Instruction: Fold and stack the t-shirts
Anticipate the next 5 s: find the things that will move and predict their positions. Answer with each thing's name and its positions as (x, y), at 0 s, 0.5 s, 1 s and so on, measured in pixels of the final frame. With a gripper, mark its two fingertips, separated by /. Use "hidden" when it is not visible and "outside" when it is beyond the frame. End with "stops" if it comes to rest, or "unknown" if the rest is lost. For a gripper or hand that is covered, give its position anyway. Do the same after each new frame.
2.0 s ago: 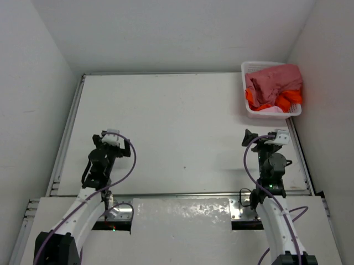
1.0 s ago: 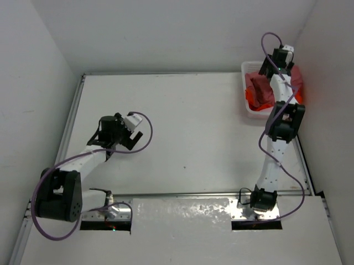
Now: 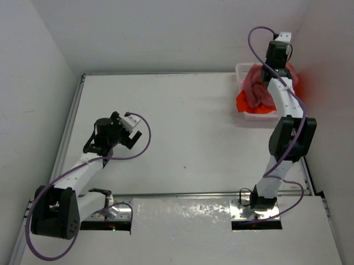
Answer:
dusty red t-shirt: (269, 82) (267, 88) (268, 86) (268, 86) (268, 86) (268, 86) (268, 86) (268, 86) (271, 82) (281, 60) (268, 45)
robot's left gripper: (121, 122)/(137, 136) (122, 126)/(138, 139) (122, 131)/(137, 144) (121, 132)/(137, 145) (121, 132)/(136, 145) (121, 131)/(136, 144) (120, 131)/(136, 144) (120, 132)/(136, 145) (120, 132)/(136, 145) (120, 131)/(136, 144) (118, 129)/(135, 142)
robot's right gripper: (279, 66)/(280, 66) (256, 76)/(275, 74) (244, 79)/(248, 79) (244, 88)/(248, 88) (247, 89)/(248, 89) (281, 45)/(281, 45) (268, 85)/(275, 86) (262, 96)/(266, 97) (272, 86)/(272, 86) (312, 16)/(313, 16) outside

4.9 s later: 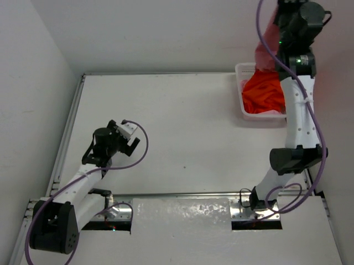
dusty red t-shirt: (278, 42) (226, 60) (198, 127) (193, 145) (192, 141) (183, 136) (181, 136) (181, 136) (181, 135) (187, 123) (194, 123)
robot's left gripper: (119, 130)/(135, 142) (109, 123)/(129, 131) (84, 82)/(106, 92) (166, 124)/(168, 143) (174, 166)/(171, 182) (129, 124)/(135, 137) (126, 127)/(130, 141) (120, 156)/(125, 173) (124, 152)/(125, 153) (104, 92)/(105, 93) (73, 61)/(75, 62)
robot's right gripper: outside outside (201, 100)/(209, 101) (217, 93)/(219, 93) (209, 119)/(217, 118) (219, 143)/(220, 143) (227, 125)/(235, 126) (230, 154)/(240, 154) (228, 155)/(228, 155) (254, 100)/(255, 100) (285, 91)/(286, 91)

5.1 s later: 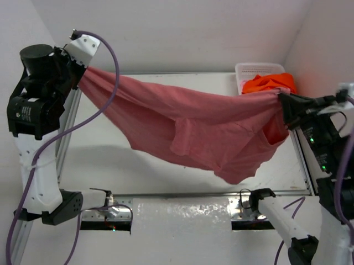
dusty red t-shirt: (195, 125) (175, 132) (175, 126) (175, 126) (175, 125) (175, 122) (167, 59) (166, 76) (156, 96) (154, 98) (159, 103)
robot's left gripper: (75, 62)/(76, 63) (108, 93)/(109, 93) (102, 75)/(119, 82) (116, 103)/(124, 114) (123, 151)/(128, 165) (123, 146)/(123, 147) (103, 22)/(104, 22) (105, 51)/(106, 52) (108, 126)/(109, 127) (105, 126)/(106, 127) (103, 123)/(104, 124)
robot's right gripper: (282, 90)/(283, 90) (228, 91)/(229, 91) (212, 78)/(225, 80) (229, 125)/(249, 126) (229, 161)/(244, 163) (224, 152)/(224, 152) (237, 38)/(237, 38) (250, 62)/(251, 62) (199, 124)/(213, 122) (188, 128)/(202, 125) (191, 132)/(192, 132)

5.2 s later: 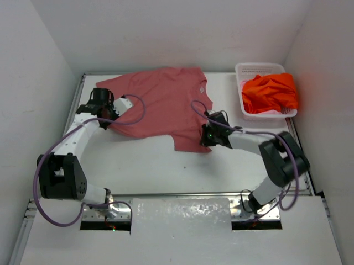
dusty red t-shirt: (160, 104) (156, 82) (174, 80) (176, 102) (170, 118) (169, 114) stops
robot's left gripper: (104, 121)/(105, 123) (107, 44)/(109, 45) (92, 26)/(94, 27) (109, 129)/(110, 131) (106, 147)/(106, 148) (108, 127)/(108, 128) (109, 128)/(110, 128) (94, 115)/(104, 121) (97, 126)/(108, 130) (99, 140)/(112, 143) (109, 142)/(110, 142)
robot's right gripper: (200, 143)/(201, 143) (206, 58)/(207, 58) (243, 45)/(243, 45) (222, 145)/(223, 145) (219, 154)/(220, 154) (215, 126)/(215, 126) (214, 121)/(214, 121) (215, 119)/(216, 118) (210, 115)/(221, 113) (222, 128)/(232, 127) (225, 140)/(231, 141)

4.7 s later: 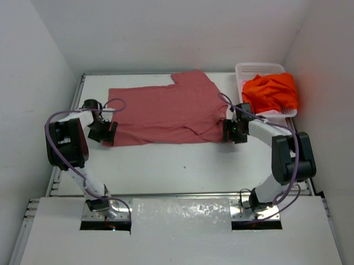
dusty red t-shirt: (170, 112) (169, 112) (170, 118) (170, 128) stops
robot's left gripper: (101, 141)/(113, 144) (109, 142)/(111, 142) (101, 146)/(102, 146) (87, 141)/(103, 150) (94, 107)/(104, 115) (198, 147)/(195, 158) (203, 154)/(199, 163) (199, 152)/(197, 157) (195, 143)/(195, 144) (190, 131)/(190, 132) (188, 145)/(187, 147)
robot's right gripper: (223, 141)/(234, 142) (227, 139)/(228, 139) (229, 150)/(230, 150) (229, 165)/(240, 168) (230, 136)/(239, 138) (221, 142)/(229, 144) (222, 142)/(227, 144) (224, 142)/(225, 142) (225, 139)/(225, 139) (222, 139)/(223, 139) (222, 152)/(222, 152)

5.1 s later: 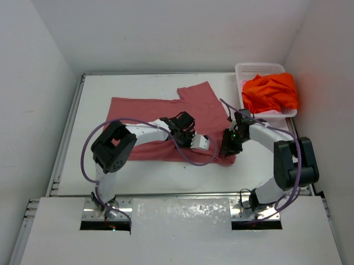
dusty red t-shirt: (170, 128) (170, 128) (170, 128) (170, 128) (170, 128) (170, 128) (170, 133) (170, 141) stops
robot's left gripper: (187, 145)/(187, 148) (186, 128)/(185, 142) (114, 147)/(123, 156) (106, 151)/(117, 158) (105, 132)/(118, 139) (93, 153)/(108, 156) (101, 155)/(102, 155) (91, 171)/(106, 176) (62, 98)/(81, 101) (103, 109)/(116, 109) (103, 108)/(116, 107)
robot's right gripper: (220, 154)/(224, 155) (228, 148)/(232, 149) (226, 161)/(227, 162) (232, 159)/(232, 159) (231, 152)/(242, 154) (227, 161)/(235, 164) (229, 165)/(230, 165) (232, 177)/(243, 182) (220, 93)/(235, 94) (200, 97)/(212, 99) (202, 94)/(213, 95)

